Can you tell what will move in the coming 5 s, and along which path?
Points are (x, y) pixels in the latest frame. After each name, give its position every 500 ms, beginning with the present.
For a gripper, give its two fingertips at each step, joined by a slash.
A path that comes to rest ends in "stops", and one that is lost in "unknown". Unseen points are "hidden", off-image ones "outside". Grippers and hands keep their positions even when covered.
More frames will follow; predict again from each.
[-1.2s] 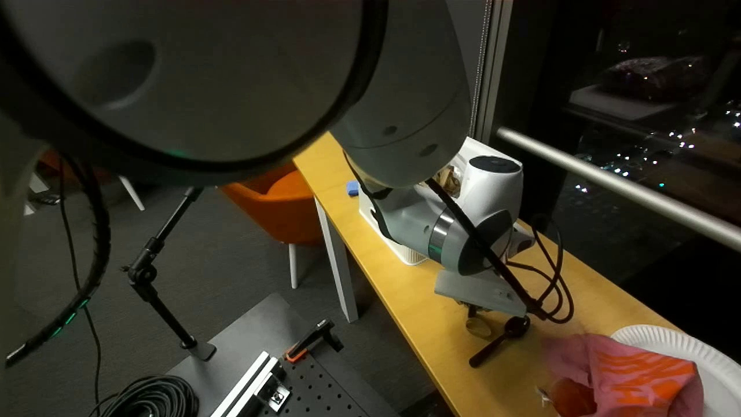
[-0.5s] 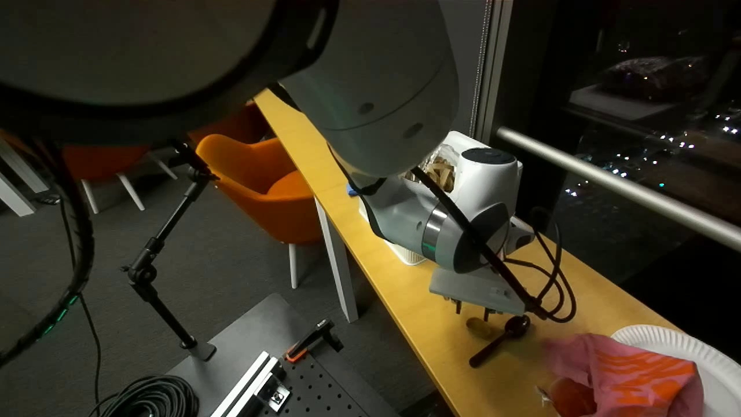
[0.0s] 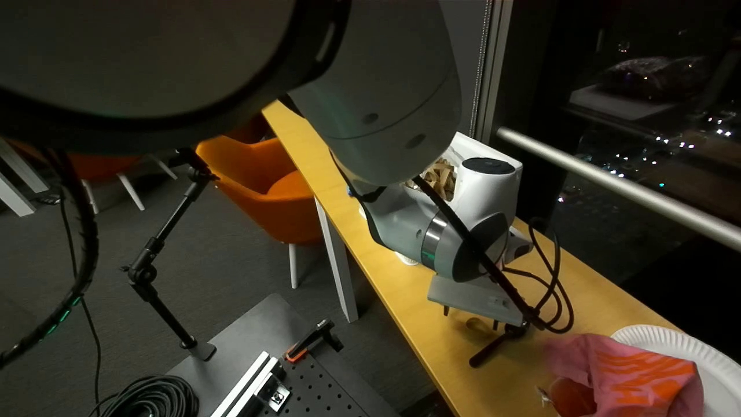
robot gripper: (445, 315)/(496, 330) (452, 324)/(491, 336) (461, 328)/(484, 336) (470, 325)/(477, 327) (471, 268)/(478, 270) (464, 227)/(471, 228) (450, 214)/(457, 215) (434, 204)/(441, 204) (431, 195)/(438, 194) (431, 191)/(438, 190) (419, 192)/(447, 184)

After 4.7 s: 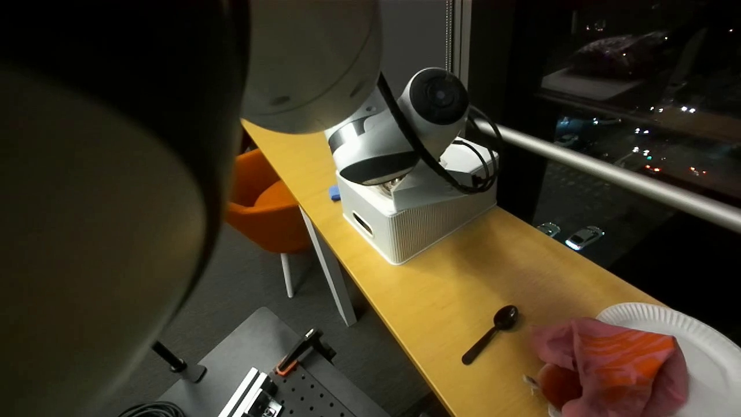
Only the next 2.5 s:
robot gripper: (431, 191)/(438, 190) (414, 192)/(451, 182) (411, 195)/(459, 182) (416, 209)/(464, 195) outside outside

